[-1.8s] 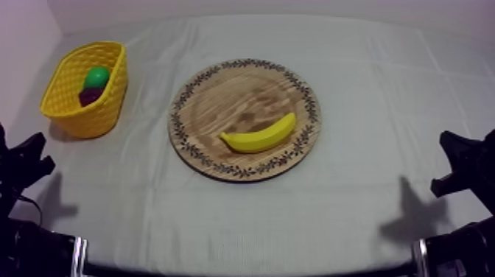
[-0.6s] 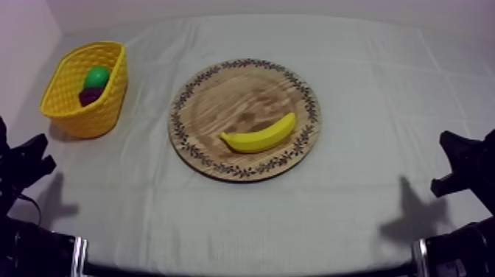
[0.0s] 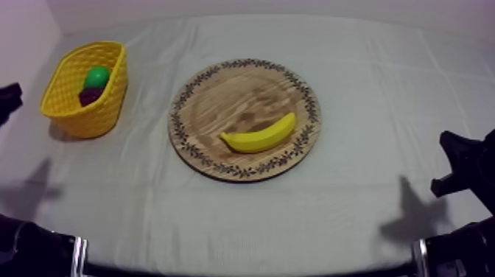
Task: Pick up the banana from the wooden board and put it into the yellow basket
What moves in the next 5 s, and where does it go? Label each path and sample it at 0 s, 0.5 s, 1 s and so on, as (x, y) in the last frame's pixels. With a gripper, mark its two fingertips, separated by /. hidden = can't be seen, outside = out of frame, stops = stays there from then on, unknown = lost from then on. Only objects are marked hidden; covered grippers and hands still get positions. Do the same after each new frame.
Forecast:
robot's left gripper: (14, 93)/(14, 93) outside outside outside (177, 1)/(177, 1) (209, 53)/(209, 53) (210, 63)/(210, 63) (213, 62)/(213, 62) (192, 60)/(216, 91) (198, 76)/(223, 116) (219, 98)/(241, 140)

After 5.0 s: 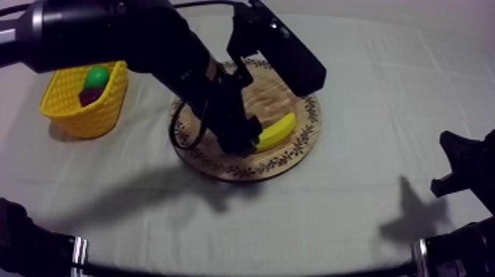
yellow banana: (260, 138) (260, 138) (260, 138) (260, 138) (260, 138) (258, 142) (257, 134) (243, 122) (236, 132) (235, 136) (235, 136)
round wooden board: (244, 119) (244, 119) (244, 119) (244, 119) (244, 120) (236, 120) (227, 128) stops
robot's left gripper: (219, 98)/(241, 140) (233, 116)/(253, 157) (241, 118)/(260, 158) (248, 119)/(267, 156) (246, 119)/(263, 152) (252, 126)/(265, 152) (255, 130)/(265, 147) (244, 113)/(255, 131) (192, 89)/(205, 107) (175, 95)/(193, 117) (199, 106)/(220, 124)

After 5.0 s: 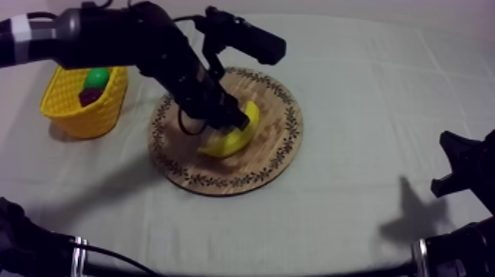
yellow banana: (235, 136) (235, 136) (235, 136) (234, 135) (232, 133) (227, 128) (208, 113) (173, 87) (126, 66) (88, 60) (75, 70)
robot's left gripper: (199, 106)/(220, 124) (209, 121)/(229, 138) (219, 120)/(239, 137) (227, 120)/(245, 136) (224, 121)/(239, 136) (222, 122)/(234, 135) (206, 103)/(219, 115) (167, 82)/(181, 91) (121, 56)/(135, 62) (88, 47)/(102, 50) (68, 59)/(81, 61)

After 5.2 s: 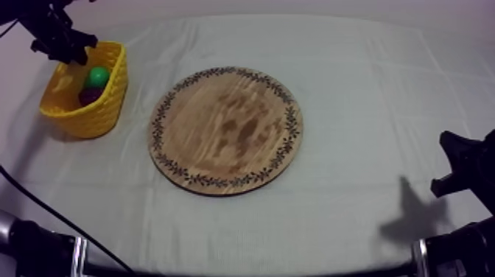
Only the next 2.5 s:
yellow banana: (72, 76) (72, 84) (77, 90) stops
robot's left gripper: (67, 62)/(80, 64) (56, 67)/(85, 68) (55, 57)/(78, 59) (53, 42)/(54, 42) (29, 67)/(29, 67) (32, 124)/(32, 124)

